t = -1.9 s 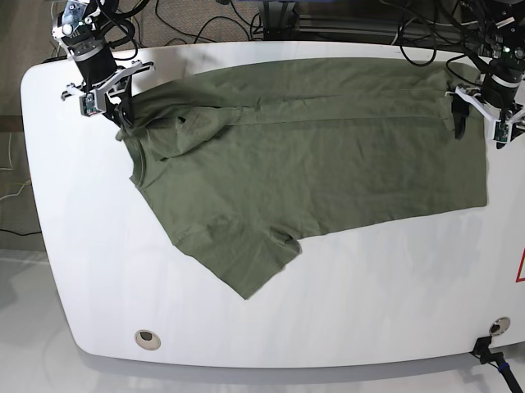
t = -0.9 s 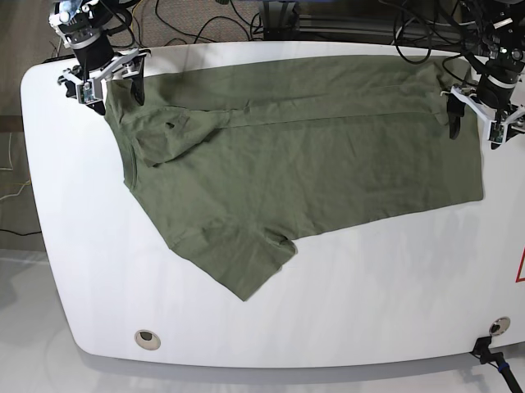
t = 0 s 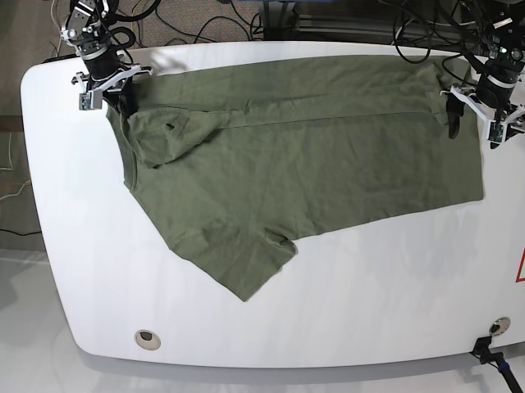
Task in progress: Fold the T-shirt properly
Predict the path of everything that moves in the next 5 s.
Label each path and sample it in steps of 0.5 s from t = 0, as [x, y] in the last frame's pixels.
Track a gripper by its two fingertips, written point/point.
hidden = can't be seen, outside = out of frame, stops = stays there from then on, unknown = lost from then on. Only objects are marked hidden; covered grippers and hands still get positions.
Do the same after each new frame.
robot's left gripper: [491, 150]/[456, 141] [492, 150]/[456, 141] [494, 152]/[458, 143] [494, 151]/[458, 142] [494, 152]/[458, 142] [492, 177]/[457, 172] [491, 207]/[458, 207] [486, 207]/[458, 212] [482, 209]/[455, 215] [481, 209]/[454, 215] [476, 210]/[459, 214]
robot's right gripper: [128, 114]/[127, 114] [135, 91]/[134, 91] [139, 88]/[132, 88] [140, 85]/[125, 87] [133, 109]/[117, 111] [172, 176]/[144, 184] [176, 220]/[148, 224] [167, 224]/[141, 225] [193, 222]/[168, 225] [198, 219]/[174, 221] [190, 217]/[182, 218]

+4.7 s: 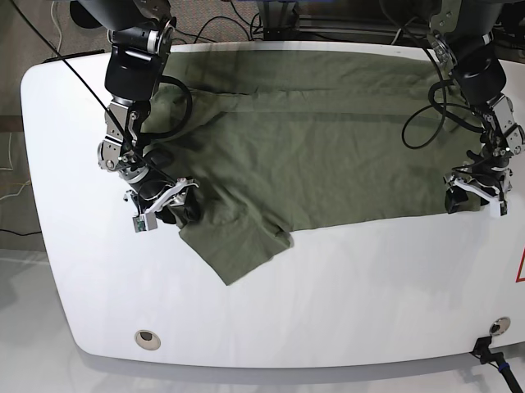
olive green T-shirt: [292, 147] [292, 147] [291, 146] [289, 142] [290, 133] [288, 120] [275, 108] [271, 106] stops
robot's left gripper: [481, 209]/[454, 215] [469, 212]/[466, 213] [471, 215]/[468, 215] [474, 219]/[471, 219] [482, 204]/[479, 204] [491, 182]/[488, 181] [498, 161]/[495, 160] [498, 157]/[494, 156] [497, 157]/[477, 152] [503, 157]/[471, 149] [474, 154]/[442, 144]
robot's right gripper: [195, 218]/[177, 220] [189, 216]/[184, 217] [187, 216]/[186, 216] [175, 219]/[173, 219] [160, 203]/[159, 204] [161, 163]/[160, 164] [139, 150]/[137, 150] [136, 128]/[134, 128] [145, 116]/[129, 122] [150, 118]/[123, 128] [148, 152]/[120, 162]

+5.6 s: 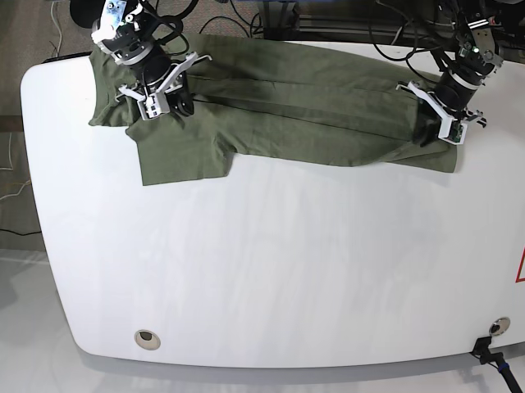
olive green T-shirt: [269, 105] [266, 112] [262, 120] [262, 129] [262, 130] [262, 127] stops
robot's left gripper: [421, 148]/[417, 147] [395, 133]/[395, 133] [397, 140]/[397, 139] [407, 147]/[407, 147] [414, 156]/[414, 156] [414, 155]/[413, 155] [415, 161]/[415, 161] stops
robot's right gripper: [190, 116]/[189, 116] [193, 101]/[192, 101] [184, 123]/[184, 123] [185, 143]/[185, 144] [185, 137]/[185, 137] [181, 180]/[170, 184] [175, 198]/[150, 204] [161, 206]/[138, 208] [179, 205]/[156, 208] [171, 202]/[170, 202] [157, 210]/[156, 211]

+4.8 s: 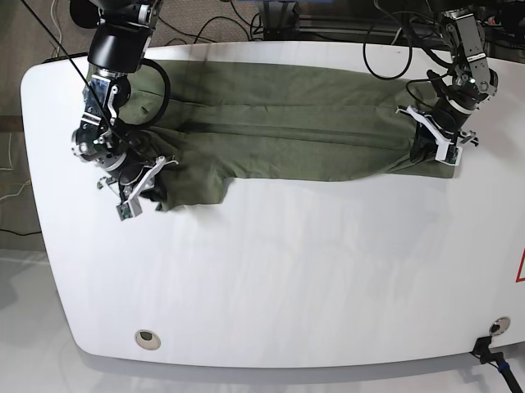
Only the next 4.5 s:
robot's left gripper: [416, 165]/[416, 165] [415, 165]/[415, 165] [414, 163]/[414, 163] [413, 165]/[413, 165] [414, 165]/[414, 165] [418, 165]/[418, 165] [418, 165]/[418, 165] [417, 165]/[417, 165] [417, 162]/[417, 162] [410, 138]/[410, 138]
robot's right gripper: [164, 200]/[163, 201] [160, 183]/[158, 184] [181, 117]/[179, 118] [178, 106]/[177, 106] [186, 93]/[157, 105] [183, 94]/[152, 109] [182, 127]/[149, 142] [179, 143]/[146, 158] [163, 154]/[163, 154] [170, 134]/[170, 134]

